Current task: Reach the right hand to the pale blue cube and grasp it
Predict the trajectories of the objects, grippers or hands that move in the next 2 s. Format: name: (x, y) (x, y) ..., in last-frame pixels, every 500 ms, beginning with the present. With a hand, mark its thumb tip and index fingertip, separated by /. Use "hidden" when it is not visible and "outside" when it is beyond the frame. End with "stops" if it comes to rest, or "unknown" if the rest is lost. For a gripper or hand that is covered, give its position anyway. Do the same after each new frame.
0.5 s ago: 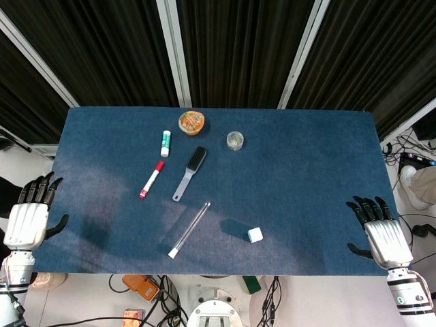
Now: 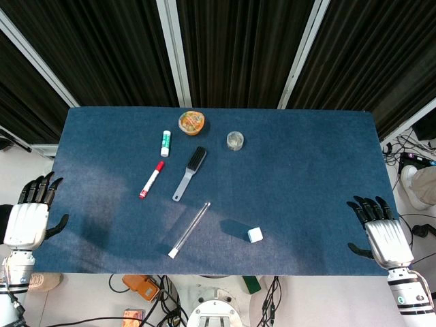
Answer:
right robot hand: (349, 244)/(347, 202) (323, 243)/(317, 203) (283, 243)/(272, 215) (266, 243)/(254, 217) (259, 242)/(252, 224)

